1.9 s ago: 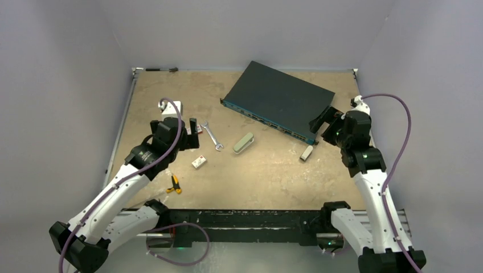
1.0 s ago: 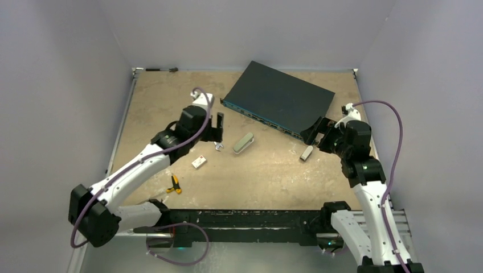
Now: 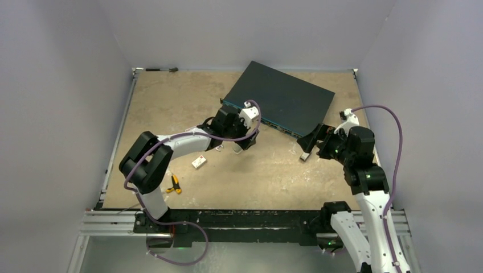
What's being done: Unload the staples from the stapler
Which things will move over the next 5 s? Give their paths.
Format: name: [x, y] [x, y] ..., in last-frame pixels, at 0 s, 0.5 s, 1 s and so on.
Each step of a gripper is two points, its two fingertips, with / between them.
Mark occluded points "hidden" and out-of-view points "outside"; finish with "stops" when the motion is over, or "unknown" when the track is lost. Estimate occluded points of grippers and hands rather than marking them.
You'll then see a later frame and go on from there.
pale green stapler: [243, 143] [243, 143] [243, 143] [243, 142] [242, 129] [237, 141] [229, 146] [228, 148] [227, 148] [225, 148] [222, 150]
robot's left gripper: [245, 129]/[255, 142] [242, 134]/[251, 146] [243, 137]/[250, 146] [245, 137]/[249, 142] [247, 122]/[251, 127] [239, 131]/[243, 137] [228, 134]/[231, 141] [226, 138]/[229, 145] stops
robot's right gripper: [299, 139]/[317, 143] [299, 140]/[317, 143] [299, 140]/[317, 143] [300, 140]/[317, 143] [293, 143]/[305, 147] [276, 142]/[286, 142] [244, 147]/[253, 140] [249, 142]/[254, 138] [241, 141]/[247, 143] [243, 146]/[249, 150] [242, 148]/[247, 154]

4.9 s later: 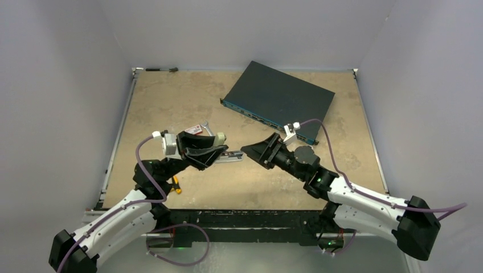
pale green stapler: [223, 149] [217, 151] [213, 150] [213, 151] [223, 143] [229, 143] [233, 146] [237, 150] [234, 152] [225, 158] [220, 164]
robot's left gripper: [224, 137]/[227, 144] [221, 136]/[223, 143] [215, 133]/[217, 141] [214, 136]/[216, 144] [233, 125]/[237, 132] [240, 152]/[243, 157] [244, 155]/[247, 160] [245, 142]/[249, 148] [241, 138]/[244, 144] [229, 143]/[230, 151] [227, 152]/[228, 161]
robot's right gripper: [242, 148]/[248, 153] [235, 154]/[241, 159] [228, 164]/[236, 169] [237, 161]/[246, 166] [260, 154]/[272, 158] [275, 151]/[287, 156] [279, 153]/[291, 158] [280, 153]/[292, 158] [269, 156]/[281, 154] [232, 175]/[239, 153] [223, 186]/[221, 160]

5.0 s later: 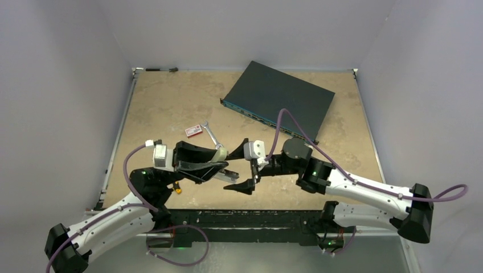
pale green stapler: [220, 164] [220, 164] [224, 164] [227, 141] [228, 128] stops
robot's left gripper: [227, 152]/[228, 160] [227, 152]/[228, 161] [222, 143]/[224, 166] [195, 132]/[206, 152] [181, 134]/[197, 142] [180, 135]/[198, 143] [174, 137]/[193, 143] [167, 139]/[186, 141] [176, 139]/[199, 136] [182, 142]/[205, 140] [182, 143]/[204, 141]
robot's right gripper: [223, 186]/[222, 160] [218, 182]/[216, 167] [221, 180]/[220, 172] [225, 153]/[229, 148] [229, 132]/[233, 129] [229, 134]/[234, 131] [228, 133]/[237, 129] [231, 138]/[243, 132] [251, 137]/[272, 140] [297, 140]/[315, 153] [301, 143]/[315, 153]

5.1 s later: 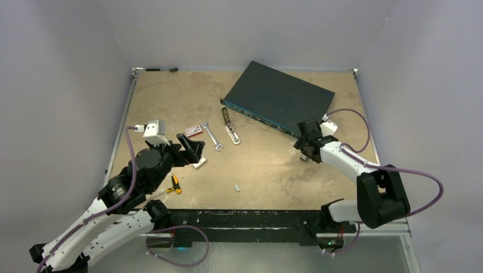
small beige stapler: [306, 153] [306, 153] [307, 151] [288, 143] [263, 141] [251, 154] [243, 163] [240, 166] [242, 165] [244, 164] [244, 161]
robot's left gripper: [182, 143]/[204, 141] [184, 145]/[206, 144] [187, 146]/[208, 145] [192, 141]/[212, 143] [213, 146]/[226, 158] [228, 150]/[233, 176] [237, 153]/[239, 173] [241, 161]/[240, 175] [241, 163]/[241, 170] [236, 162]/[236, 169] [235, 161]/[235, 168]
robot's right gripper: [301, 146]/[314, 155] [302, 146]/[312, 153] [307, 149]/[310, 151] [288, 138]/[292, 139] [264, 135]/[266, 132] [255, 155]/[254, 150] [245, 166]/[244, 160] [243, 168]/[242, 162] [246, 167]/[245, 162] [252, 163]/[252, 157] [252, 157]/[252, 152]

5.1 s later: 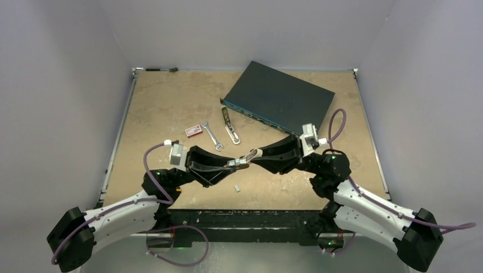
small beige stapler: [244, 160] [245, 159] [248, 160] [252, 162] [253, 164] [255, 168] [258, 177] [255, 184] [251, 189] [249, 181] [252, 157]
robot's left gripper: [235, 161]/[235, 168] [239, 162]/[238, 169] [237, 160]/[237, 173] [237, 160]/[238, 176] [211, 143]/[219, 161] [205, 142]/[216, 157] [205, 143]/[216, 157] [203, 143]/[214, 157] [200, 144]/[211, 158] stops
robot's right gripper: [252, 156]/[252, 150] [252, 153]/[252, 147] [256, 157]/[256, 151] [255, 155]/[255, 150] [250, 150]/[251, 146] [251, 162]/[253, 160] [251, 170]/[254, 167] [248, 178]/[251, 175] [244, 184]/[246, 181] [244, 179]/[247, 176] [249, 152]/[253, 150]

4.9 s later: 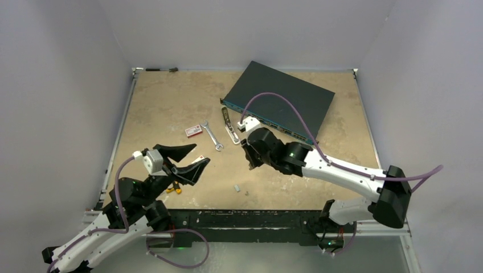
small beige stapler: [251, 160] [260, 142] [267, 137] [265, 147] [260, 144] stops
robot's left gripper: [197, 143]/[209, 157] [195, 143]/[208, 156] [196, 143]/[209, 155] [197, 143]/[210, 156] [197, 144]/[210, 157] [197, 144]/[209, 157] [197, 144]/[209, 157] [185, 140]/[206, 145] [190, 152]/[214, 149] [189, 162]/[211, 155] [191, 166]/[211, 155]
robot's right gripper: [248, 155]/[251, 153] [262, 131]/[266, 130] [267, 133]/[271, 132] [261, 141]/[265, 140] [257, 141]/[262, 140] [257, 143]/[268, 140] [259, 129]/[273, 126] [258, 130]/[271, 129] [261, 151]/[273, 151] [262, 155]/[273, 154] [263, 158]/[274, 157]

